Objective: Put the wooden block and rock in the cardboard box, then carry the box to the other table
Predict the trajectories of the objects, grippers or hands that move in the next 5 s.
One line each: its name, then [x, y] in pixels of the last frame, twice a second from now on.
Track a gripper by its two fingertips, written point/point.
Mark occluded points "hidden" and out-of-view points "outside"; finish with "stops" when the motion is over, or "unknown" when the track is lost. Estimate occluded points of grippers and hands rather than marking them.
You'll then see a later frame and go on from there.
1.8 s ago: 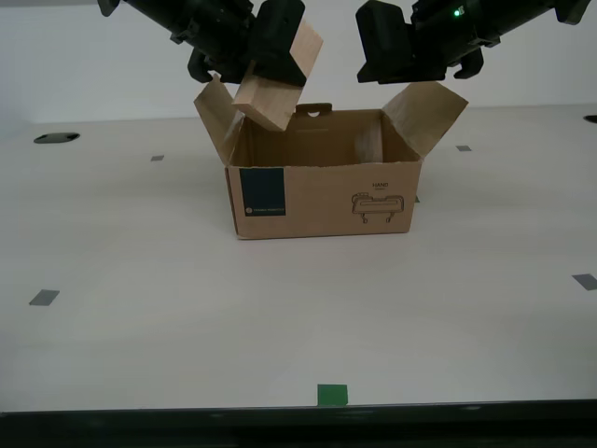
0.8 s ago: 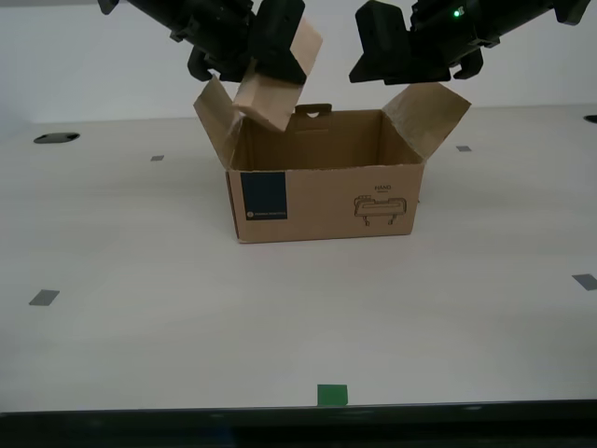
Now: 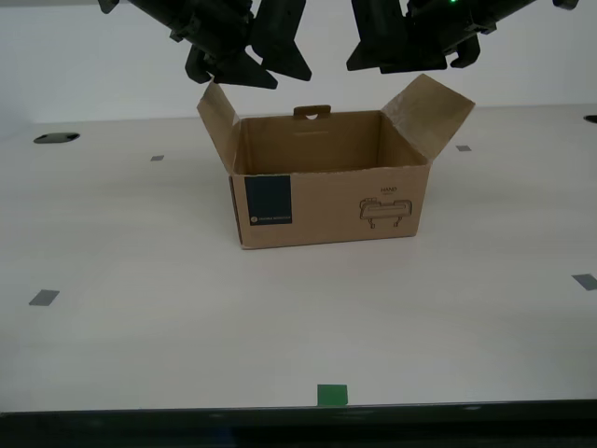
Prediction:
left gripper: [311, 79]/[277, 88] [312, 49]/[276, 64] outside outside outside [201, 7]/[164, 31] [203, 36]/[165, 59] [208, 46]/[171, 70] [214, 49]/[177, 75] stops
right gripper: [347, 69]/[381, 72] [338, 30]/[383, 39] outside outside outside outside [459, 14]/[506, 32] [440, 54]/[485, 74] [418, 96]/[461, 116] [401, 122]/[443, 137] [396, 123]/[438, 137]

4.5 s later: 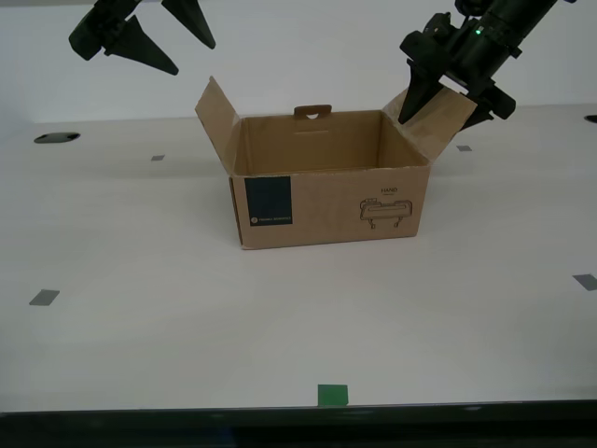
open cardboard box: [328, 173] [328, 173] [328, 173] [328, 173] [328, 173] [326, 173] [325, 173] [325, 172] [325, 171] [326, 169] [327, 158]
left gripper: [215, 48]/[178, 74] [215, 48]/[179, 74] [220, 64]/[183, 88] [233, 99]/[196, 120] [244, 117]/[209, 135] [258, 119]/[222, 133] [262, 123]/[224, 136] [262, 126]/[227, 138] [252, 127]/[232, 133] [243, 126]/[237, 128] [242, 119]/[235, 121]
right gripper: [400, 123]/[442, 137] [395, 123]/[437, 137] [392, 124]/[433, 136] [389, 125]/[431, 136] [387, 125]/[429, 136] [387, 126]/[427, 136] [388, 129]/[426, 138] [390, 132]/[423, 140] [396, 133]/[416, 138] [402, 133]/[409, 136] [404, 119]/[411, 122]

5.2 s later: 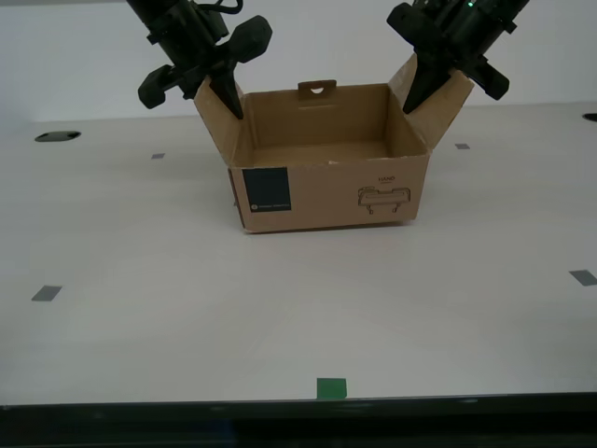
speckled rock: [340, 175] [344, 154] [343, 150] [342, 148] hidden hidden hidden hidden hidden hidden hidden
open cardboard box: [327, 155] [331, 139] [331, 133] [332, 132] [333, 137] [333, 138] [329, 135] stops
left gripper: [242, 119]/[235, 120] [244, 110]/[238, 112] [245, 102]/[238, 104] [245, 99]/[239, 101] [245, 103]/[239, 105] stops
right gripper: [405, 113]/[411, 116] [400, 87]/[407, 89] [401, 83]/[408, 85] [403, 83]/[409, 85] [405, 89]/[411, 91] [404, 88]/[411, 91] [401, 87]/[407, 90] stops

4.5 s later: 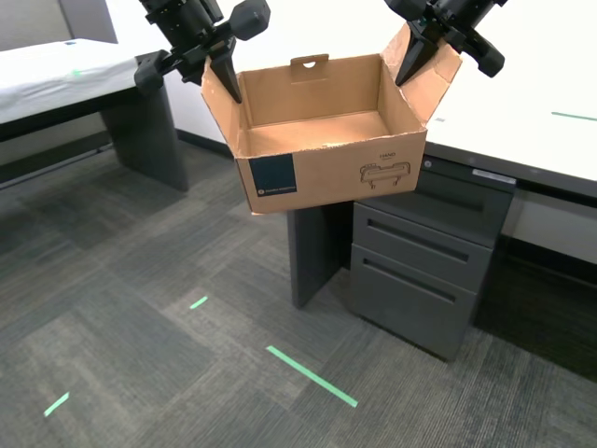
speckled rock: hidden hidden hidden [341, 153] hidden hidden [343, 172] [342, 171] [350, 167] [353, 166] [357, 164]
open cardboard box: [327, 133] [327, 133] [327, 133] [330, 136] [337, 143] [344, 151] [336, 151] [333, 150] [339, 146] [344, 144] [349, 143]
left gripper: [241, 104]/[234, 105] [241, 103]/[234, 105] [241, 102]/[234, 104] [243, 104]/[236, 106] [248, 110]/[242, 112] [254, 116]/[247, 118] [248, 118]/[241, 120] [246, 115]/[240, 117] [252, 111]/[245, 113] [255, 110]/[248, 112] [258, 108]/[251, 110]
right gripper: [396, 85]/[403, 88] [397, 85]/[404, 88] [398, 85]/[404, 88] [401, 87]/[407, 90] [407, 94]/[413, 96] [413, 100]/[420, 102] [406, 101]/[412, 104] [406, 104]/[412, 107] [411, 103]/[418, 105] [416, 101]/[422, 104] [420, 99]/[427, 102]

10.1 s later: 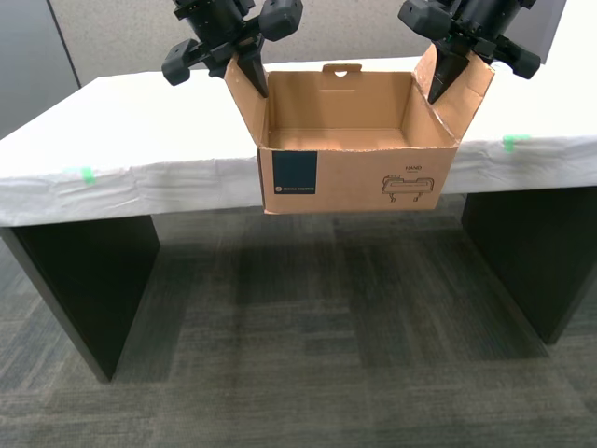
speckled rock: hidden hidden hidden hidden hidden hidden [335, 173] [313, 171] [301, 172] [306, 162] [307, 160]
open cardboard box: [354, 139] [353, 140] [352, 142] [342, 148] [332, 149] [327, 149] [324, 152] [302, 148] [289, 148] [291, 142] [292, 141]
left gripper: [267, 97]/[260, 99] [265, 99]/[258, 101] [263, 102]/[257, 104] [250, 108]/[244, 110] [241, 110]/[234, 112] [236, 114]/[229, 116] [232, 121]/[225, 123] [210, 111]/[203, 113] [205, 105]/[198, 107] [209, 111]/[202, 113] [210, 113]/[203, 115]
right gripper: [429, 103]/[436, 105] [428, 103]/[434, 106] [426, 104]/[433, 106] [417, 107]/[424, 110] [406, 107]/[413, 109] [400, 103]/[407, 105] [397, 98]/[403, 101] [379, 101]/[385, 104] [363, 115]/[370, 117] [356, 98]/[362, 100] [353, 95]/[360, 97]

